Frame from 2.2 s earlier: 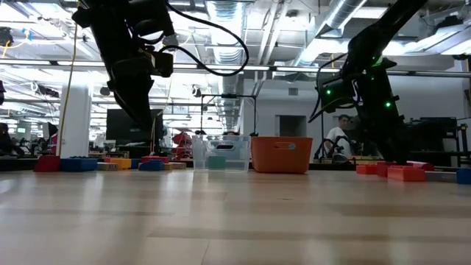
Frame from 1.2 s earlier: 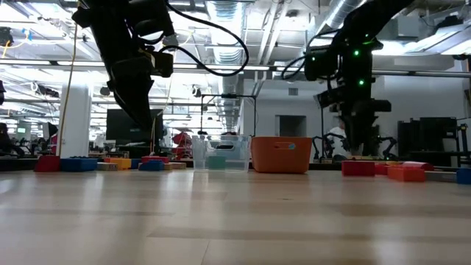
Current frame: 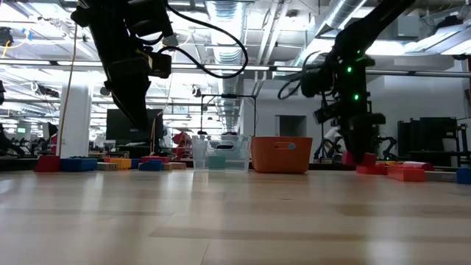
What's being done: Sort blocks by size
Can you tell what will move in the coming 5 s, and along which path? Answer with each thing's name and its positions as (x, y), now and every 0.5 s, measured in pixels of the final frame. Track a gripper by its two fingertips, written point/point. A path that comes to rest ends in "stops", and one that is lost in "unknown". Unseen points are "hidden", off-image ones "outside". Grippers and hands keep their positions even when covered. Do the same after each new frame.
small red block: (389, 170) (389, 170) (389, 170) (389, 170) (389, 170) (389, 170) (389, 170) (383, 164) (367, 148) (279, 119) (226, 131)
robot's left gripper: (143, 131)/(145, 130) (150, 129)/(152, 127) (141, 131)/(142, 130) (145, 130)/(147, 129) (143, 131)/(145, 130) (143, 130)/(141, 129) (145, 129)/(140, 129) (132, 139)/(125, 141) (138, 138)/(131, 140) (165, 125)/(162, 128) (145, 123)/(143, 127)
robot's right gripper: (358, 161)/(353, 160) (294, 113)/(297, 111) (313, 124)/(313, 123) (403, 148)/(394, 145) (396, 162)/(400, 158) (390, 154)/(401, 153) (385, 166)/(400, 165) (389, 179)/(401, 177) (350, 146)/(358, 146) (254, 94)/(259, 98) (222, 114)/(229, 118)

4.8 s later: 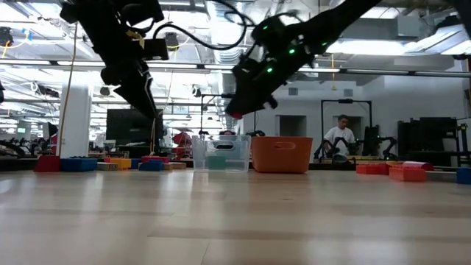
small red block: (235, 113) (212, 156) (207, 165) stops
small blue block: (152, 166) (152, 166) (152, 166) (152, 166) (153, 165) (147, 165) (141, 166) (149, 160) (185, 132) (212, 124) (208, 162)
robot's left gripper: (156, 116)/(153, 119) (147, 134)/(143, 139) (153, 142)/(151, 146) (157, 141)/(154, 146) (150, 163)/(146, 169) (141, 161)/(135, 165) (148, 153)/(140, 156) (145, 170)/(138, 174) (162, 146)/(159, 147) (215, 121)/(217, 122) (189, 119)/(190, 122)
robot's right gripper: (226, 112)/(233, 116) (230, 95)/(237, 99) (240, 95)/(243, 101) (238, 85)/(239, 94) (235, 80)/(237, 89) (238, 86)/(239, 94) (235, 83)/(237, 92) (239, 89)/(241, 96) (269, 113)/(270, 118) (253, 99)/(256, 105) (253, 103)/(255, 109)

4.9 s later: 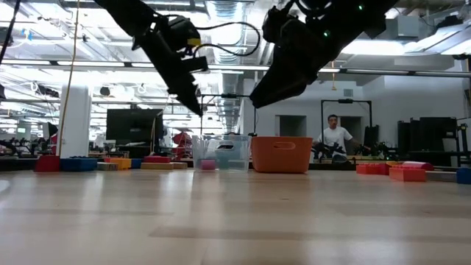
robot's left gripper: (199, 115)/(201, 117) (163, 134)/(164, 137) (164, 147)/(163, 150) (166, 153)/(163, 155) (168, 153)/(166, 156) (157, 156)/(157, 160) (154, 158)/(153, 161) (153, 158)/(152, 159) (153, 150)/(152, 150) (157, 154)/(157, 157) (150, 165)/(150, 168)
robot's right gripper: (252, 99)/(255, 106) (256, 110)/(258, 116) (253, 106)/(256, 112) (254, 105)/(256, 111) (251, 100)/(253, 107) (248, 96)/(250, 103) stops

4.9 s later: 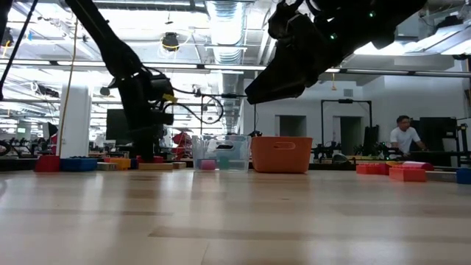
large crimson block: (150, 162) (150, 162) (170, 137) (194, 107) (226, 109) (258, 111) hidden hidden hidden hidden hidden
robot's left gripper: (152, 163)/(152, 166) (150, 165)/(150, 167) (170, 139)/(169, 140) (195, 109)/(194, 111) (237, 90)/(238, 89) (262, 110)/(265, 110) (269, 118)/(272, 117) (215, 83)/(212, 80) (135, 114)/(132, 116) (120, 141)/(124, 145) (112, 155)/(120, 158)
robot's right gripper: (248, 92)/(249, 100) (248, 92)/(249, 100) (253, 105)/(255, 111) (271, 106)/(276, 109) (302, 77)/(310, 79) (300, 75)/(308, 77) (302, 74)/(309, 76) (304, 71)/(309, 73) (290, 59)/(296, 63) (281, 75)/(287, 77) (277, 68)/(282, 70)

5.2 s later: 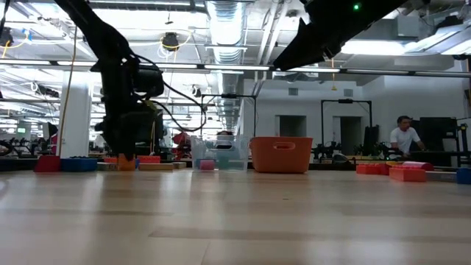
yellow-orange block: (127, 162) (135, 163) (142, 162) (146, 156) (166, 137) (197, 145) (227, 156) (241, 163) stops
robot's left gripper: (122, 160)/(129, 160) (134, 160)/(138, 160) (135, 159)/(140, 161) (138, 170)/(140, 171) (170, 138)/(173, 138) (203, 127)/(207, 126) (190, 119)/(195, 118) (159, 149)/(165, 151) (166, 161)/(171, 162) (163, 172)/(168, 173) (158, 171)/(161, 171)

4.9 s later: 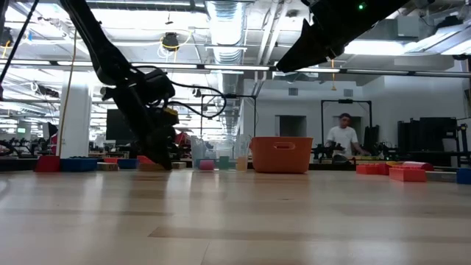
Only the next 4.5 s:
long wooden block: (155, 167) (157, 130) (215, 126) (272, 122) hidden hidden hidden hidden hidden hidden
long bright red studded block: (407, 174) (407, 174) (407, 174) (407, 174) (407, 174) (407, 174) (406, 174) (405, 174) (392, 174) (361, 174)
robot's left gripper: (159, 175)/(161, 176) (173, 134)/(174, 131) (242, 109)/(244, 105) (284, 121)/(288, 118) (281, 103)/(287, 95) (237, 88)/(238, 79) (217, 74)/(212, 63) (216, 76)/(212, 68) (205, 92)/(198, 86) (200, 97)/(193, 92)
robot's right gripper: (278, 68)/(283, 70) (278, 70)/(283, 72) (289, 69)/(295, 71) (324, 89)/(332, 89) (350, 101)/(359, 99) (394, 136)/(399, 135) (423, 154)/(422, 150) (414, 163)/(417, 154) (384, 170)/(395, 164) (346, 148)/(354, 147)

